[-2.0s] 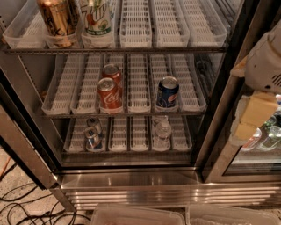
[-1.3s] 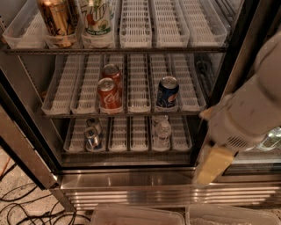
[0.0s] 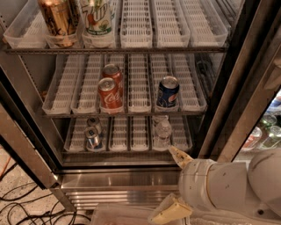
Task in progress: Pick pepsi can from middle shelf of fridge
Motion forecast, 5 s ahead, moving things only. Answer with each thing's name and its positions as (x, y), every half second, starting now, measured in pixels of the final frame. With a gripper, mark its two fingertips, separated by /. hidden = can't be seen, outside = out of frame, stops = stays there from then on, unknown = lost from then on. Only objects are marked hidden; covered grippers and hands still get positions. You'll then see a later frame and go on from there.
robot gripper: (170, 148)/(151, 220) (173, 143)/(149, 212) (175, 138)/(148, 203) (184, 125)/(149, 179) (185, 113)/(148, 161) (186, 114)/(146, 160) (189, 114)/(144, 154) (193, 111)/(144, 146) (198, 109)/(147, 138) (199, 105)/(149, 131) (196, 103)/(152, 125)

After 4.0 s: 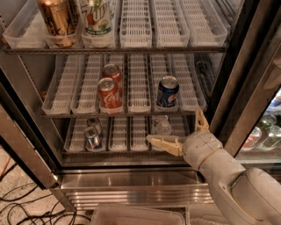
robot gripper: (198, 109)/(147, 138) (199, 105)/(149, 131) (196, 103)/(152, 125) (187, 104)/(158, 118) (179, 105)/(165, 113) (177, 106)/(166, 113) (181, 105)/(162, 114) (184, 104)/(160, 116) (191, 103)/(155, 120) (187, 101)/(157, 115) (185, 97)/(157, 110)

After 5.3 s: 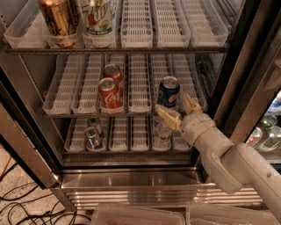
blue pepsi can: (167, 93) (167, 93) (168, 93) (168, 93) (168, 93) (167, 91) (166, 85) (163, 87) (156, 97) (148, 106) (142, 105)
robot gripper: (184, 94)/(156, 107) (181, 86)/(155, 99) (180, 83)/(154, 96) (178, 83)/(154, 94) (178, 83)/(155, 94) (177, 80)/(155, 93) (177, 72)/(153, 87) (173, 73)/(150, 90) (166, 82)/(143, 103) (157, 89)/(133, 112) (152, 87)/(127, 112)

